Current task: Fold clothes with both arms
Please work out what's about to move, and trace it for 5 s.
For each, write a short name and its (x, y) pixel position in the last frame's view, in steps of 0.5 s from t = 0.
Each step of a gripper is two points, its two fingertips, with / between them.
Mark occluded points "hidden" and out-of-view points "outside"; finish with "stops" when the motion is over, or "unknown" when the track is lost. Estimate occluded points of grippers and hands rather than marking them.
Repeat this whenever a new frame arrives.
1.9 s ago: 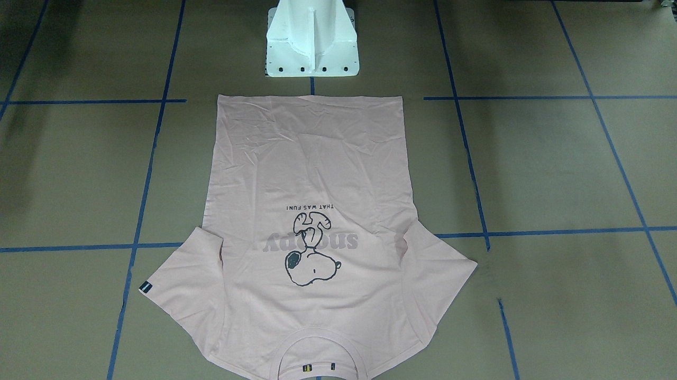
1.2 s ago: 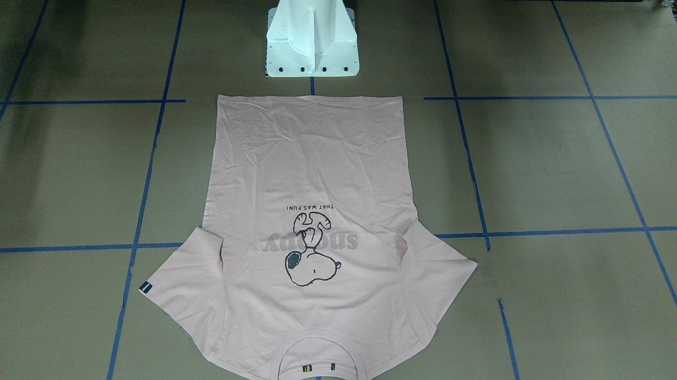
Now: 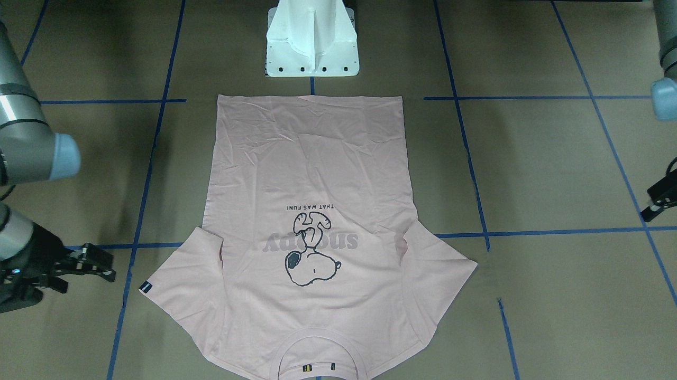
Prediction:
robot's left gripper: (661, 235)/(618, 225) (646, 239)/(603, 230) (645, 238)/(601, 228) (644, 237)/(600, 226) (644, 237)/(600, 227) (644, 237)/(600, 226) (644, 236)/(601, 227) (641, 236)/(599, 228) (635, 237)/(593, 228) (567, 243)/(527, 239) (492, 243)/(456, 247)
robot's right gripper: (141, 282)/(98, 291) (162, 289)/(121, 297) (166, 289)/(127, 296) (157, 292)/(139, 295) (160, 296)/(159, 296) (203, 283)/(203, 283) (269, 269)/(268, 269) (284, 280)/(284, 280) (286, 284)/(284, 284) (297, 262)/(268, 266) (265, 227)/(222, 225)

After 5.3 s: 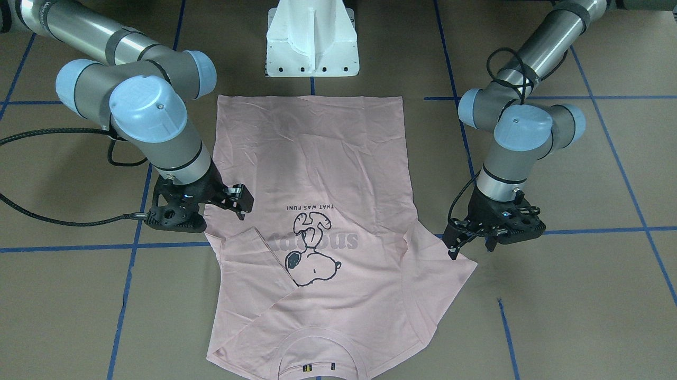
robot's left gripper: (488, 250)/(453, 258) (491, 256)/(458, 265) (485, 263)/(454, 272) (473, 269)/(462, 272) (454, 265)/(453, 265) (396, 268)/(396, 268) (360, 275)/(360, 275) (353, 267)/(334, 273) (366, 231)/(330, 238) (394, 185)/(355, 188) (402, 172)/(363, 174)
robot's right gripper: (242, 218)/(199, 215) (232, 214)/(189, 211) (232, 213)/(189, 210) (232, 213)/(189, 210) (228, 213)/(185, 210) (219, 210)/(176, 206) (213, 205)/(171, 202) (213, 202)/(171, 199) (218, 162)/(178, 160) (236, 126)/(202, 124) (238, 110)/(206, 108)

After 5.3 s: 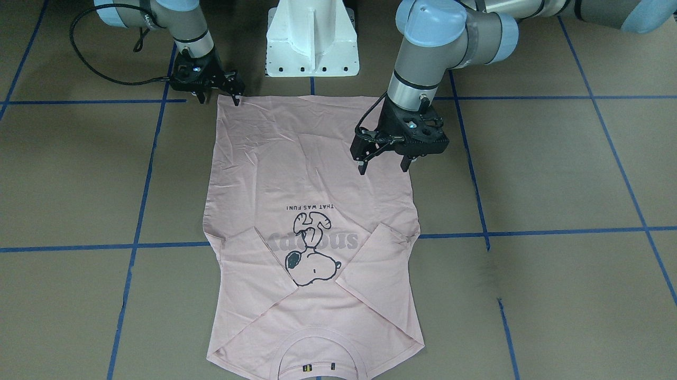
robot's left gripper: (401, 171)/(362, 174) (399, 169)/(360, 171) (399, 169)/(360, 171) (399, 169)/(360, 171) (396, 149)/(361, 152) (398, 110)/(367, 117) (411, 107)/(383, 115) (412, 102)/(384, 111) (409, 101)/(384, 109) (397, 105)/(393, 106) (392, 93)/(391, 93)
robot's right gripper: (238, 106)/(206, 104) (239, 104)/(208, 102) (234, 104)/(216, 103) (225, 104)/(224, 104) (227, 101)/(226, 101) (227, 99)/(227, 99) (229, 97)/(229, 97) (228, 97)/(227, 97) (224, 98)/(223, 98) stops

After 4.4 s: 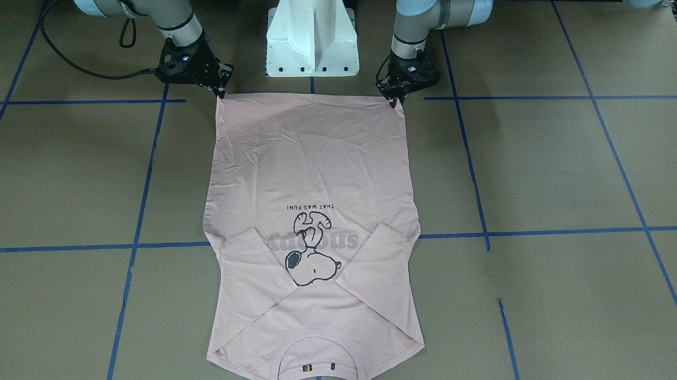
pink Snoopy T-shirt: (313, 241) (315, 230) (316, 220) (316, 185) (317, 170) (318, 192) (320, 205) (322, 215) stops
robot's left gripper: (399, 105)/(391, 107) (392, 96)/(391, 96) (389, 64)/(388, 64) (393, 29)/(392, 29) (392, 39)/(391, 39) (412, 86)/(411, 86) (424, 145)/(424, 146) (443, 197)/(442, 197) (436, 226)/(435, 227) (436, 231)/(435, 231) (436, 232)/(435, 232)
robot's right gripper: (223, 98)/(222, 98) (223, 96)/(222, 96) (222, 72)/(221, 72) (217, 30)/(216, 30) (219, 51)/(218, 51) (221, 110)/(220, 110) (217, 175)/(217, 175) (209, 223)/(208, 223) (228, 258)/(227, 258) (228, 263)/(227, 263) (227, 264)/(226, 264)

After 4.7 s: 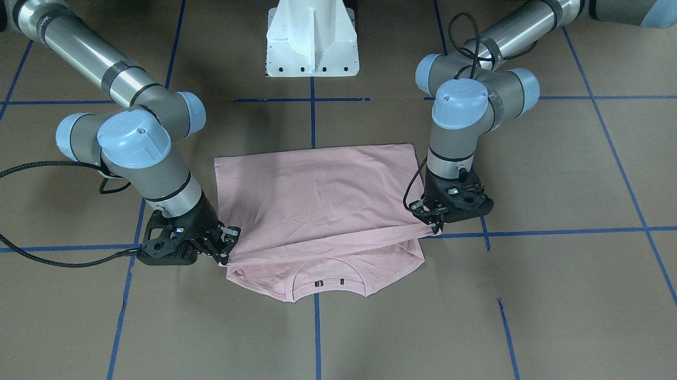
pink Snoopy T-shirt: (322, 218) (322, 218) (322, 218) (322, 218) (322, 218) (322, 218) (322, 218) (322, 218) (322, 218) (305, 206) (272, 172)
robot's left gripper: (437, 232)/(436, 232) (435, 232)/(433, 232) (443, 229)/(423, 234) (450, 223)/(413, 232) (439, 217)/(402, 226) (431, 211)/(394, 221) (426, 208)/(390, 217) (425, 206)/(389, 215) (425, 205)/(389, 214) (420, 201)/(384, 210) (407, 191)/(371, 199)
robot's right gripper: (226, 264)/(225, 264) (228, 264)/(227, 264) (231, 264)/(216, 264) (243, 251)/(203, 253) (242, 202)/(206, 205) (241, 182)/(206, 183) (238, 177)/(204, 177) (237, 174)/(211, 174) (225, 172)/(223, 172) (210, 150)/(210, 150) (189, 100)/(189, 100)

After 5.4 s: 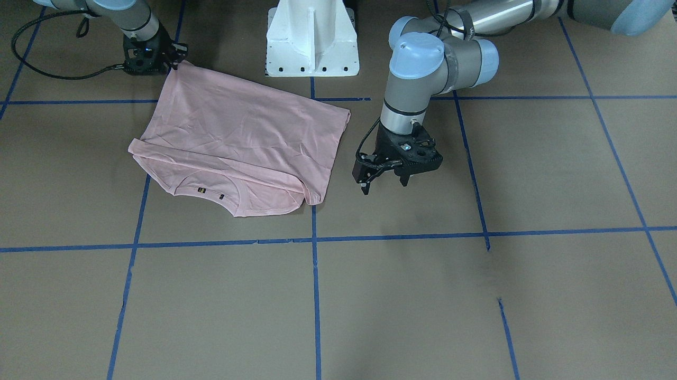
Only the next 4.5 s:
pink Snoopy T-shirt: (244, 142) (244, 142) (244, 142) (244, 142) (244, 142) (244, 142) (244, 142) (244, 142) (251, 149) (263, 161)
robot's left gripper: (401, 186)/(366, 193) (381, 158)/(348, 165) (364, 110)/(335, 120) (357, 103)/(331, 114) (355, 106)/(330, 116) (351, 108)/(326, 119) (349, 110)/(328, 120) (340, 115)/(338, 116) (344, 125)/(343, 126) (364, 160)/(363, 160)
robot's right gripper: (177, 69)/(176, 69) (196, 69)/(177, 68) (206, 78)/(172, 77) (208, 82)/(174, 81) (207, 84)/(174, 83) (207, 84)/(173, 83) (206, 84)/(173, 83) (207, 84)/(173, 83) (206, 87)/(172, 85) (205, 90)/(171, 89)

